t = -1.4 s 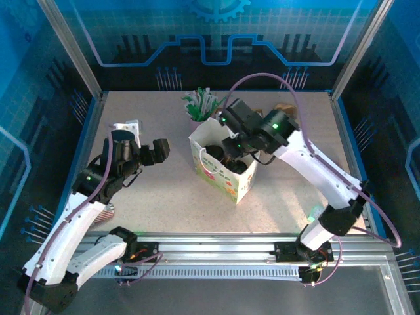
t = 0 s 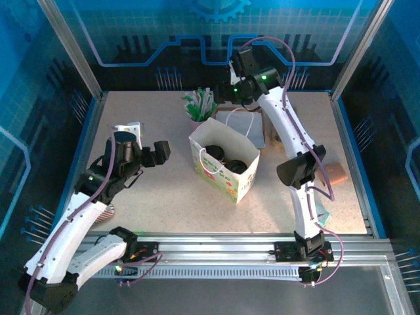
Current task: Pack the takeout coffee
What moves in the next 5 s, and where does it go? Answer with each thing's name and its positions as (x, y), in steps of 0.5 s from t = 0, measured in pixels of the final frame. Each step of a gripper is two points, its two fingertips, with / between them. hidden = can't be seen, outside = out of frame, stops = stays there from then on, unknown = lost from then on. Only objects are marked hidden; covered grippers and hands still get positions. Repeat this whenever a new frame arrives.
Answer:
green wrapped straw: (207, 108) (208, 108) (209, 108) (221, 103) (240, 93) (243, 121) (236, 139) (229, 150) (225, 157) stops
robot's right gripper: (218, 99)/(234, 99) (220, 99)/(226, 99) (223, 96)/(223, 96) (237, 77)/(237, 77) (262, 83)/(262, 83) (260, 121)/(260, 121) (245, 137)/(246, 137) (237, 146)/(237, 146) (226, 153)/(226, 153) (221, 152)/(231, 147) (225, 126)/(254, 117)

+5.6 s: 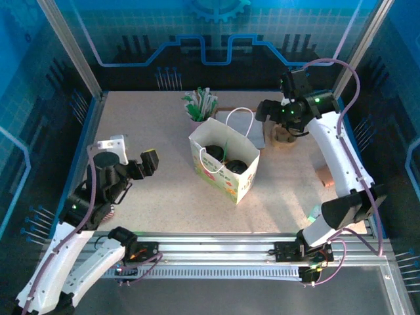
white paper napkin: (241, 129) (241, 129) (241, 129) (241, 129) (242, 129) (242, 123) (243, 117) (253, 106) (266, 97) (275, 91) (259, 103)
robot's right gripper: (262, 116)/(287, 124) (261, 117)/(279, 128) (244, 123)/(259, 128) (240, 134)/(253, 136) (244, 136)/(248, 136) (246, 132)/(246, 132) (248, 123)/(248, 124) (258, 112)/(258, 112) (270, 108)/(270, 108) (281, 102)/(281, 102) (256, 117)/(256, 117)

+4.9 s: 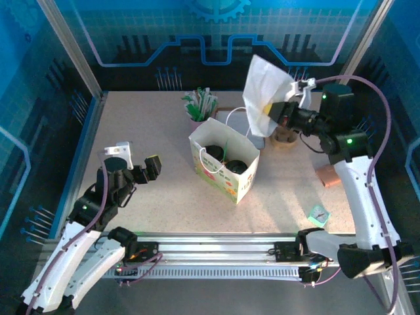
white paper napkin: (267, 94) (228, 136) (226, 140) (224, 143) (222, 145) (224, 148) (227, 150) stops
robot's right gripper: (266, 109)/(266, 109) (234, 140)/(235, 140) (234, 143)/(235, 143) (237, 150)/(237, 150) (225, 147)/(235, 145) (216, 141)/(218, 141) (217, 150)/(217, 150) (217, 117)/(224, 116) (254, 106)/(269, 108) (260, 113)/(274, 119) (238, 125)/(251, 129)

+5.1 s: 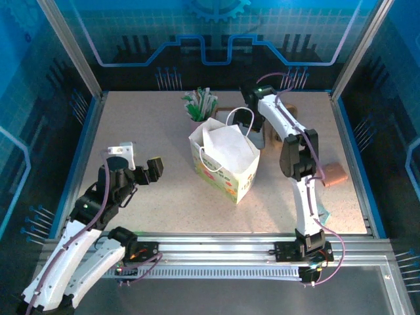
white paper napkin: (241, 129) (241, 129) (241, 129) (248, 115) (259, 100) (269, 91) (247, 108) (224, 125) (219, 136) (222, 142) (222, 143)
robot's right gripper: (237, 127)/(250, 131) (241, 135)/(251, 137) (245, 136)/(246, 136) (253, 117)/(253, 117) (268, 107)/(268, 107) (286, 93)/(286, 93) (267, 114)/(267, 114) (231, 134)/(231, 134) (228, 145)/(228, 145) (228, 148)/(232, 148) (218, 136)/(220, 136)

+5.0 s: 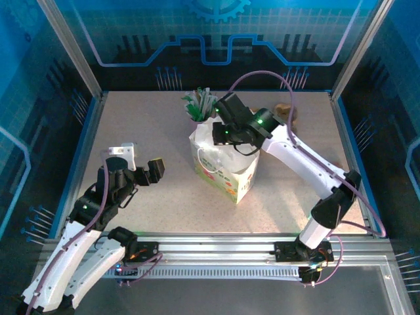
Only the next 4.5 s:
robot's left gripper: (134, 161)/(159, 160) (134, 161)/(159, 160) (135, 161)/(159, 160) (133, 159)/(159, 158) (130, 157)/(156, 153) (125, 156)/(150, 150) (118, 153)/(142, 146) (126, 153)/(148, 148) (132, 150)/(154, 148) (131, 146)/(154, 144)
robot's right gripper: (218, 136)/(221, 136) (224, 148)/(225, 148) (214, 126)/(219, 126) (259, 116)/(288, 117) (290, 148)/(315, 154) (291, 147)/(316, 152) (276, 149)/(299, 149) (276, 146)/(298, 145) stops

